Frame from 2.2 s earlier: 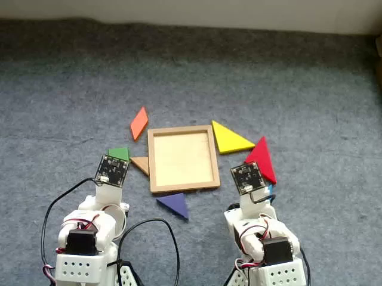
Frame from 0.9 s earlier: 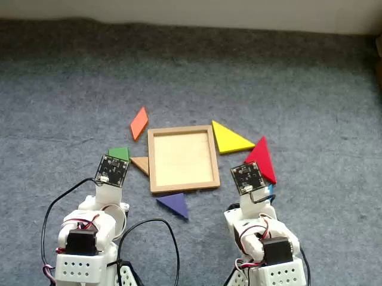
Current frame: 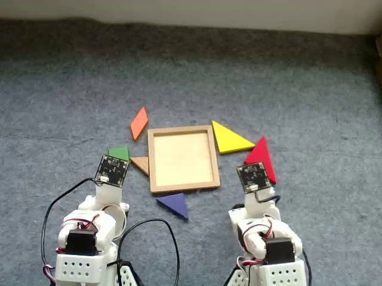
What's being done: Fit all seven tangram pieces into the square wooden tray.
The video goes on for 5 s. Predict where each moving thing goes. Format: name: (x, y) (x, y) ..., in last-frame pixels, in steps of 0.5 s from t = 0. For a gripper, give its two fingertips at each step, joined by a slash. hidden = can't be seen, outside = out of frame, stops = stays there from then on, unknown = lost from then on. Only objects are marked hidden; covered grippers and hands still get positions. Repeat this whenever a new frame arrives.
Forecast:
right gripper: (252, 211)/(257, 210) (288, 206)/(292, 206) (275, 191)/(286, 190) (263, 177)/(281, 175) (251, 163)/(275, 159) (251, 162)/(275, 159) (252, 161)/(275, 158) (254, 160)/(273, 157) (239, 153)/(257, 149) (221, 149)/(239, 145) (210, 149)/(227, 145)

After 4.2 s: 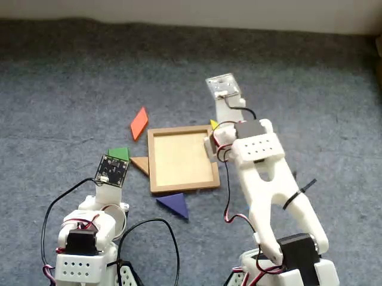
yellow triangle: (227, 138) (227, 138) (227, 138) (227, 138) (227, 138) (227, 138) (227, 138) (227, 138) (239, 156) (244, 161) (248, 166)
right gripper: (229, 149)/(247, 144) (217, 149)/(234, 145) (205, 149)/(222, 145) (193, 150)/(209, 146) (192, 145)/(212, 141) (202, 143)/(224, 137) (226, 142)/(247, 135) (222, 142)/(242, 135) (230, 148)/(248, 141) (234, 160)/(254, 150) (238, 172)/(261, 160)

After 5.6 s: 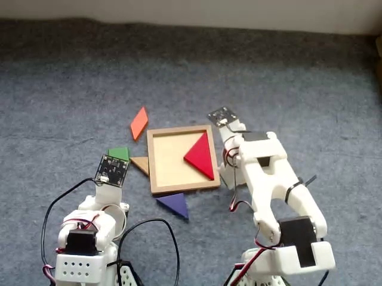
yellow triangle: hidden hidden (250, 169) (248, 169) (249, 169) (249, 170) (247, 172) (244, 175) stops
right gripper: (240, 179)/(263, 166) (240, 181)/(261, 167) (242, 176)/(261, 165) (242, 173)/(262, 162) (241, 168)/(264, 161) (239, 165)/(263, 161) (237, 164)/(260, 161) (236, 163)/(258, 160) (235, 166)/(255, 162) (233, 171)/(253, 166) (232, 176)/(252, 170)

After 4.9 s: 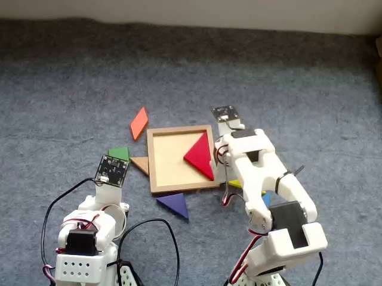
right gripper: (232, 175)/(252, 169) (233, 179)/(252, 172) (233, 182)/(252, 174) (234, 183)/(252, 173) (235, 186)/(253, 174) (236, 184)/(253, 173) (238, 182)/(254, 171) (238, 183)/(254, 172) (238, 183)/(254, 172) (237, 181)/(254, 171) (237, 178)/(254, 169)

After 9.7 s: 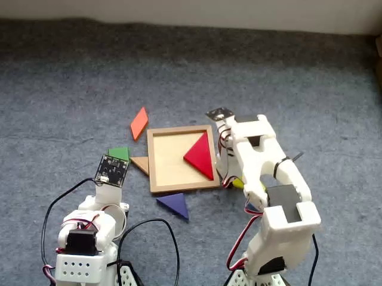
yellow triangle: (247, 175) (247, 172) (246, 169) hidden hidden hidden (187, 139) (186, 139) (184, 139) (175, 140) (181, 139)
right gripper: (234, 176)/(251, 169) (234, 172)/(251, 164) (234, 168)/(250, 160) (205, 162)/(215, 148) (193, 157)/(198, 141) (186, 159)/(192, 142) (195, 142)/(210, 129) (197, 137)/(218, 130) (191, 147)/(213, 140) (184, 154)/(201, 141) (195, 152)/(213, 139)

